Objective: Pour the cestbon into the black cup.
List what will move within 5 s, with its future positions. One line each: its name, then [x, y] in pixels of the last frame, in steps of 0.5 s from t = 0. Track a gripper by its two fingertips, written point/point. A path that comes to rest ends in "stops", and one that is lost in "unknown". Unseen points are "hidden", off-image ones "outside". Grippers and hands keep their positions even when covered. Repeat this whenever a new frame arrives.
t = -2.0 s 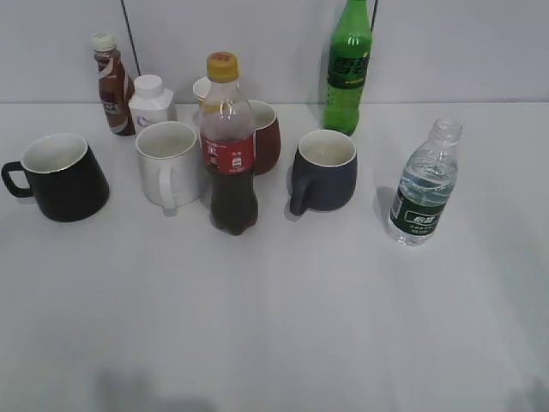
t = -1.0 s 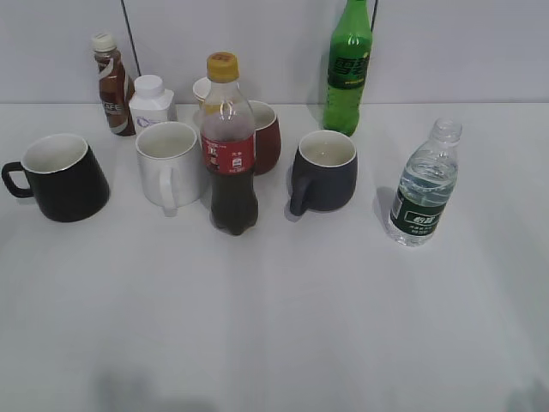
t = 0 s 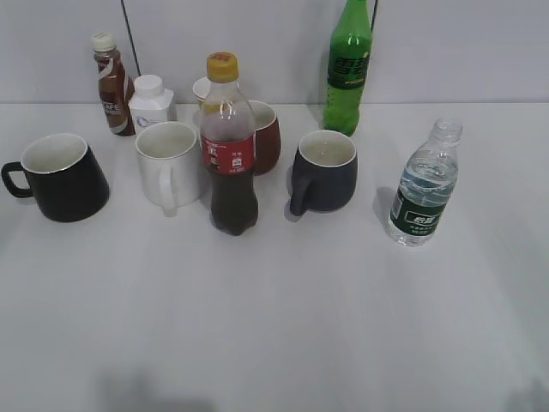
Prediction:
black mug: [62, 178] [62, 178] [62, 178] [62, 178] [62, 178] [62, 178] [62, 178] [49, 159] [37, 140] [24, 121] [29, 123]
robot's left gripper: outside outside outside outside/[13, 209] outside/[16, 164] [4, 185]/[29, 186] [18, 177]/[39, 178] [36, 168]/[39, 169] outside/[2, 120] outside outside
robot's right gripper: outside outside outside outside outside outside outside outside outside outside [485, 220]/[528, 213]

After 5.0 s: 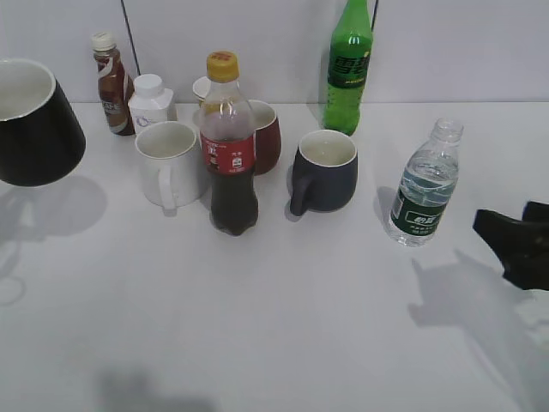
black mug: [29, 123] [33, 125] [43, 133] [91, 169] [185, 207] [263, 207] [265, 197] [266, 195] [266, 195] [252, 165] [127, 125]
clear Cestbon water bottle: [425, 185] [425, 185] [425, 185] [427, 182] [402, 138] [360, 101] [351, 108] [356, 103] [355, 105] [335, 82] [446, 98]
robot's left gripper: outside outside outside [58, 126]/[62, 128] [168, 180]/[171, 182] [236, 154]/[239, 157] [236, 148]/[239, 150] [237, 145]/[240, 147] [237, 145]/[240, 147] [227, 124]/[230, 127] [97, 85]/[101, 87]
robot's right gripper: [485, 220]/[528, 213] [430, 234]/[476, 220] [400, 192]/[439, 174] [393, 185]/[421, 170] [363, 132]/[392, 97] [333, 119]/[347, 68] [335, 120]/[331, 66] [343, 107]/[329, 55] [340, 109]/[330, 56] [293, 106]/[319, 59] [405, 87]/[447, 69]

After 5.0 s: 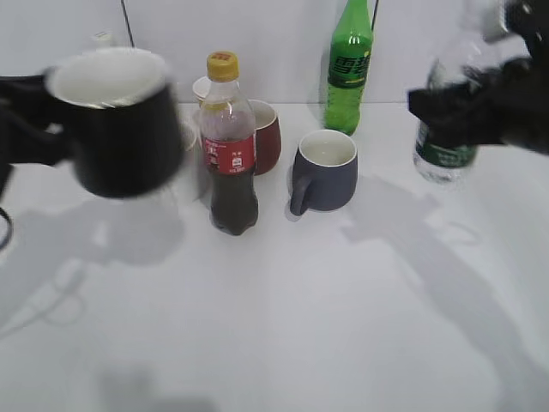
black mug: [116, 122] [56, 157] [81, 192] [86, 187] [91, 182] stops
clear Cestbon water bottle: [456, 100] [443, 127] [441, 156] [435, 164] [430, 173] stops
robot's left gripper: [78, 83]/[82, 84] outside [45, 175]/[48, 175] [59, 160]/[62, 161] [49, 177]/[68, 179] [24, 159]/[54, 162] outside outside stops
robot's right gripper: [413, 95]/[455, 78] [415, 113]/[453, 105] [410, 147]/[446, 142] [407, 159]/[443, 154] [401, 164]/[435, 157] [410, 123]/[455, 115] [478, 62]/[535, 52] outside outside stops

